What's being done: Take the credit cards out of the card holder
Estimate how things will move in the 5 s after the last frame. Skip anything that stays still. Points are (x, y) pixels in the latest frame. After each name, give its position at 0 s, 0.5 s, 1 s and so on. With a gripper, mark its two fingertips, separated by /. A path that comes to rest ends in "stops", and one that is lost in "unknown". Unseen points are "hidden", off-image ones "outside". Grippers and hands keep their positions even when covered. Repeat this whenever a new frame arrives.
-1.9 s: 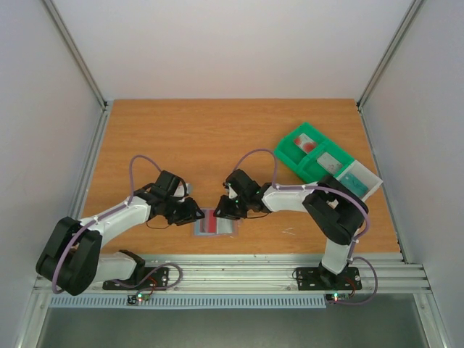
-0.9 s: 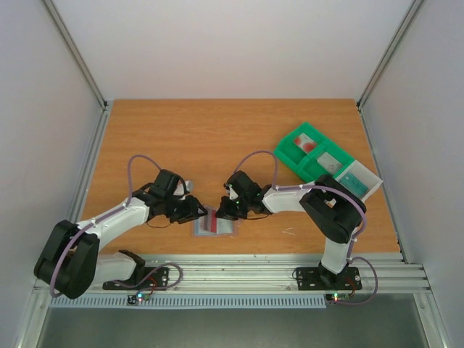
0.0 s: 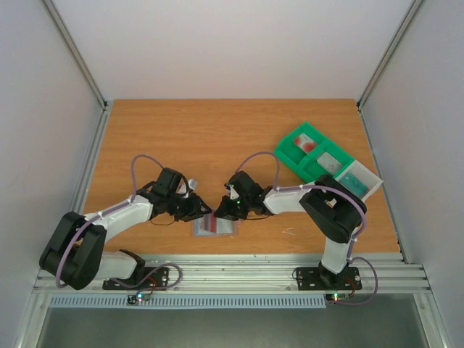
card with red circles: (212, 220) (214, 220) (217, 221) (220, 221) (225, 221) stops
robot's left gripper: (205, 214)/(211, 212) (208, 214)/(213, 211) (211, 211)/(216, 207) (214, 212)/(219, 208) (221, 220)/(227, 217) (223, 218)/(228, 215) (223, 218)/(229, 214) (218, 219)/(224, 216) (218, 219)/(222, 217) (220, 219)/(223, 217) (222, 217)/(222, 217)
robot's right gripper: (216, 216)/(217, 216) (219, 215)/(220, 215) (223, 214)/(224, 214) (225, 214)/(226, 214) (229, 209)/(232, 209) (236, 204)/(240, 203) (234, 204)/(239, 203) (236, 215)/(238, 215) stops

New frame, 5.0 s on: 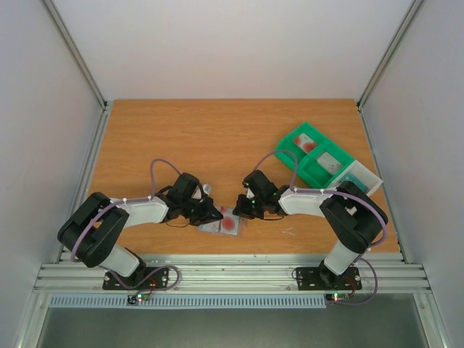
card with red circles: (228, 220) (224, 219) (216, 215) (212, 204) (212, 199) (212, 196) (211, 200) (211, 204) (212, 197) (209, 182) (209, 178)
robot's left gripper: (222, 217)/(222, 217) (219, 217)/(219, 217) (208, 211)/(208, 211) (206, 201)/(206, 201) (208, 191)/(208, 191) (204, 196)/(208, 192) (198, 192)/(204, 189) (203, 198)/(204, 198) (203, 192)/(203, 192) (200, 177)/(200, 177) (199, 174)/(199, 174)
robot's right gripper: (234, 214)/(234, 213) (234, 213)/(235, 213) (234, 213)/(235, 212) (224, 200)/(231, 200) (218, 195)/(221, 195) (219, 195)/(219, 195) (218, 199)/(218, 199) (218, 201)/(218, 201) (218, 196)/(220, 194) (216, 190)/(218, 189) (217, 186)/(217, 186)

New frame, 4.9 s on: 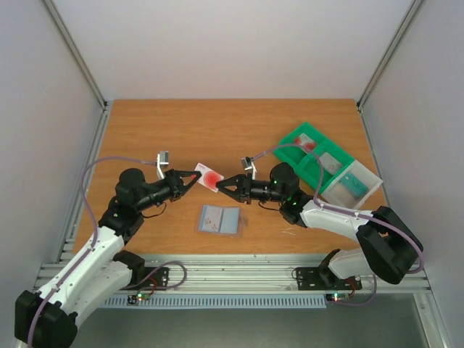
card with red circles: (209, 178) (211, 179) (220, 172) (261, 150) (290, 145) (308, 141) (309, 140) (308, 141) stops
robot's left gripper: (199, 174)/(199, 174) (198, 176)/(200, 173) (187, 186)/(199, 177) (180, 192)/(199, 188) (178, 196)/(198, 194) (176, 195)/(197, 194) (177, 194)/(198, 191) (177, 191)/(199, 189) (178, 191)/(199, 189) (178, 191)/(200, 189) (181, 195)/(201, 192)
robot's right gripper: (217, 187)/(218, 187) (217, 185)/(217, 185) (224, 182)/(224, 182) (263, 155)/(263, 155) (303, 141)/(303, 141) (313, 141)/(313, 141) (312, 138)/(312, 138) (308, 138)/(308, 138) (311, 136)/(312, 137) (312, 139)/(314, 139) (313, 136)/(317, 138)

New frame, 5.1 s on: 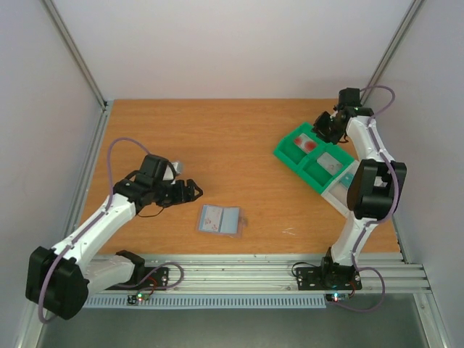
robot's left gripper: (183, 198)/(202, 194) (193, 210)/(205, 205) (198, 216)/(207, 212) (202, 217)/(207, 214) (205, 221)/(210, 218) (202, 219)/(211, 214) (204, 216)/(211, 212) (207, 219)/(211, 217) stops
robot's right gripper: (311, 132)/(316, 134) (273, 153)/(279, 155) (239, 191)/(245, 190) (231, 214)/(236, 212) (236, 212)/(238, 211) (233, 210)/(236, 209) (225, 210)/(227, 210) (223, 215)/(225, 215) (225, 216)/(227, 215) stops

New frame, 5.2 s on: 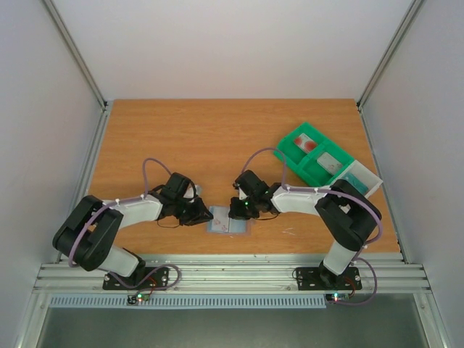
white patterned card: (221, 220) (222, 220) (223, 220) (222, 220) (224, 220) (229, 218) (234, 215) (231, 218) stops
robot's left gripper: (209, 219)/(212, 217) (208, 219)/(209, 218) (205, 221)/(208, 220) (212, 214)/(215, 213) (213, 217)/(215, 216) (213, 217)/(215, 216) (208, 213)/(217, 211) (215, 205)/(225, 204) (219, 208)/(225, 207) (223, 209)/(224, 209) (224, 208)/(224, 208)
robot's right gripper: (230, 216)/(230, 216) (231, 216)/(233, 215) (228, 218)/(231, 217) (228, 217)/(229, 217) (229, 216)/(229, 216) (235, 213)/(235, 213) (239, 209)/(239, 209) (236, 213)/(236, 213) (234, 215)/(234, 215) (233, 215)/(233, 215) (234, 211)/(235, 208)

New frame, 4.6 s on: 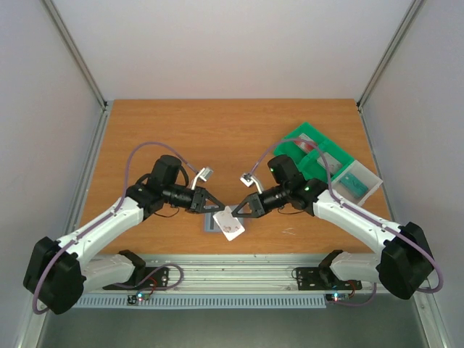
white patterned card: (228, 223) (230, 220) (230, 203) (229, 188) (229, 183) (229, 183) (244, 174) (281, 163) (323, 161) (329, 163) (329, 163)
robot's left gripper: (224, 208)/(224, 208) (224, 206)/(224, 206) (221, 191)/(221, 191) (217, 177)/(217, 177) (216, 174)/(216, 174) (214, 175)/(215, 173) (203, 187)/(217, 178) (193, 192)/(213, 187) (190, 196)/(211, 193) stops
robot's right gripper: (233, 215)/(233, 215) (234, 207)/(237, 202) (235, 199)/(243, 196) (234, 190)/(240, 190) (235, 190)/(236, 190) (235, 188)/(235, 188) (245, 186)/(245, 186) (281, 163)/(281, 163) (324, 161)/(324, 161) (326, 161)/(326, 161) (328, 157)/(328, 157)

